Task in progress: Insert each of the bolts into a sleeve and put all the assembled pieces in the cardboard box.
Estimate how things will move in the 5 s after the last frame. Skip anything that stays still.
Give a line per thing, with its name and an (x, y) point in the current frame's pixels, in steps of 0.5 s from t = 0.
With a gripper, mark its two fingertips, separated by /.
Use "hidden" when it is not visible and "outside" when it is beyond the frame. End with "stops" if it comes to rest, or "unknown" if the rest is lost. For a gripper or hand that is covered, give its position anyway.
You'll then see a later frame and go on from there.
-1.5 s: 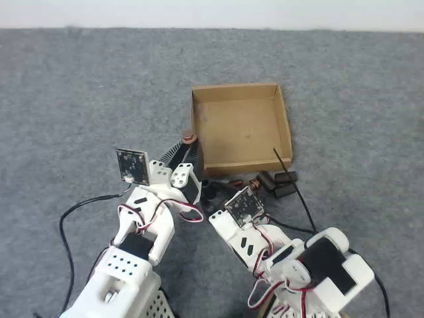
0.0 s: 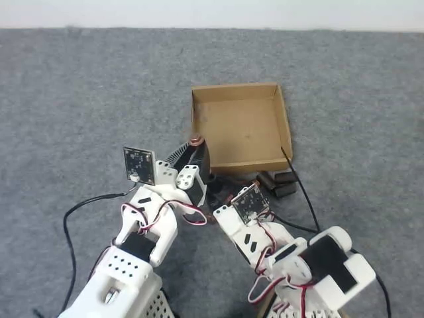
copper bolt: (196, 148) (199, 147) (204, 149) (207, 151) (208, 154) (214, 164) (217, 170) (218, 170) (224, 168) (235, 133) (247, 134)
black sleeve: (212, 182) (214, 180) hidden hidden hidden (217, 170) (217, 170) (218, 170) (224, 167) (234, 132) hidden
left gripper: (189, 142)/(203, 141) (192, 140)/(206, 140) (197, 142)/(212, 142) (200, 145)/(215, 144) (202, 148)/(215, 147) (205, 153)/(225, 155) (207, 154)/(232, 158) (186, 142)/(211, 143) (138, 150)/(163, 143) (122, 170)/(146, 165) (125, 172)/(149, 167)
right gripper: (207, 185)/(218, 178) (209, 183)/(220, 176) (211, 179)/(223, 172) (213, 177)/(224, 170) (213, 176)/(224, 169) (213, 174)/(225, 168) (213, 174)/(225, 168) (213, 174)/(225, 168) (219, 171)/(232, 165) (227, 132)/(242, 127) (240, 132)/(254, 128)

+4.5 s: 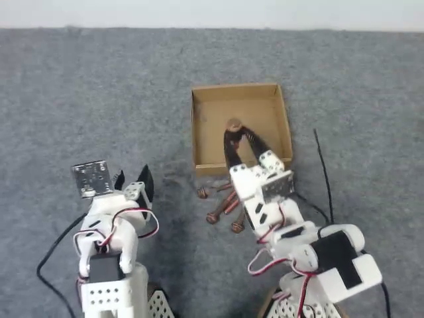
copper bolt: (235, 133) (247, 134) (259, 134) (272, 135) (275, 143) (276, 143) hidden (276, 143) (276, 143) (276, 143) (274, 138)
black sleeve: (234, 132) hidden hidden hidden (275, 141) hidden hidden (276, 140) (276, 140) (276, 140) (274, 136)
left gripper: (122, 170)/(146, 165) (125, 172)/(149, 167) (127, 173)/(152, 169) (130, 175)/(154, 171) (130, 175)/(154, 171) (130, 175)/(154, 171) (136, 182)/(161, 179) stops
right gripper: (227, 132)/(242, 127) (240, 132)/(254, 128) (253, 131)/(266, 129) (266, 131)/(278, 129) (267, 137)/(284, 135) (270, 140)/(288, 140) (278, 166)/(292, 157) (284, 193)/(292, 177) (283, 199)/(288, 181) (280, 197)/(285, 178) (285, 193)/(288, 174)

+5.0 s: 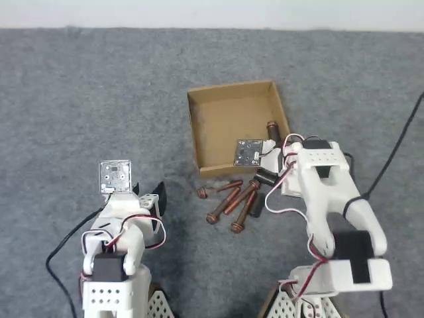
right gripper: (285, 193)/(288, 174) (285, 197)/(288, 179) (287, 199)/(292, 180) (290, 200)/(295, 182) (290, 199)/(295, 180) (291, 200)/(297, 182) (292, 201)/(299, 183) (292, 201)/(299, 184) (292, 201)/(299, 186) (292, 202)/(298, 188) (296, 201)/(302, 190)

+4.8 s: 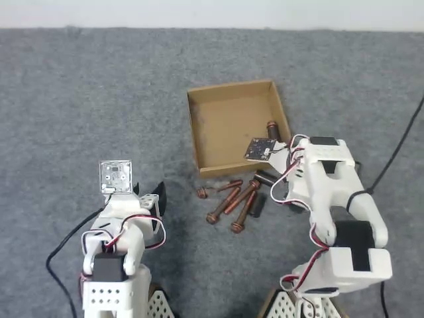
copper bolt: (223, 205) (223, 205) (223, 205) (223, 205) (223, 205) (223, 205) (223, 205) (227, 205) (229, 205) (219, 203) (196, 200)
copper bolt: (219, 189) (219, 189) (219, 189) (219, 189) (219, 189) (219, 189) (222, 187) (229, 183) hidden hidden (229, 182)
left gripper: (138, 182)/(162, 182) (136, 180)/(161, 179) (135, 178)/(160, 176) (134, 176)/(159, 173) (150, 180)/(176, 176) (188, 196)/(211, 197) (199, 197)/(219, 207) (209, 198)/(227, 211) (217, 206)/(229, 215) (210, 204)/(218, 212) (189, 199)/(196, 208)
right gripper: (293, 203)/(298, 189) (301, 199)/(309, 190) (309, 196)/(319, 190) (317, 193)/(330, 190) stops

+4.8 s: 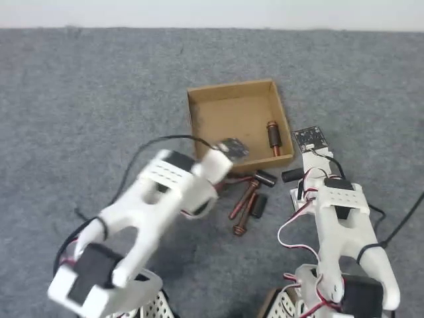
copper bolt: (205, 200) (183, 201) (179, 200) (178, 197) (177, 194) (176, 187) (175, 177) (175, 173) stops
left gripper: (197, 200)/(203, 208) (177, 198)/(184, 207) (173, 197)/(179, 206) (172, 194)/(176, 203) (171, 190)/(172, 199) (169, 181)/(173, 187) (168, 169)/(177, 169) (167, 164)/(187, 159) (163, 163)/(185, 158) (165, 162)/(184, 158) (166, 161)/(183, 157)

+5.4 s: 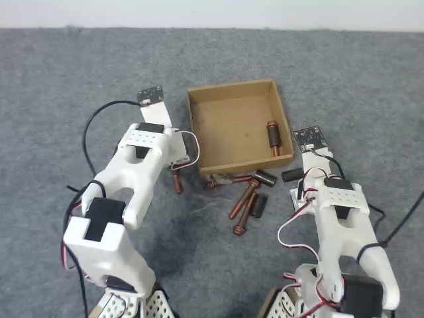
copper bolt: (175, 172) (164, 172) (164, 172) (164, 172) (164, 172) (164, 172) (164, 172) (164, 172) (164, 172) (164, 169) (164, 167)
black sleeve: hidden hidden hidden hidden (262, 99) (253, 92) (233, 117) (230, 140) (222, 163) (218, 169) (217, 170)
left gripper: (168, 160)/(178, 158) (159, 160)/(170, 159) (159, 160)/(170, 159) (159, 160)/(170, 159) (159, 160)/(170, 159) (159, 160)/(170, 159) (159, 160)/(170, 159) (159, 160)/(170, 159) (159, 160)/(170, 159) (158, 157)/(169, 156) (158, 154)/(168, 154)
right gripper: (317, 193)/(330, 190) (317, 193)/(330, 190) (314, 160)/(327, 158) (307, 122)/(321, 119) (270, 107)/(284, 103) (245, 94)/(261, 91) (225, 118)/(240, 115) (222, 142)/(237, 137) (216, 167)/(230, 161) (212, 173)/(226, 167) (210, 174)/(224, 168)

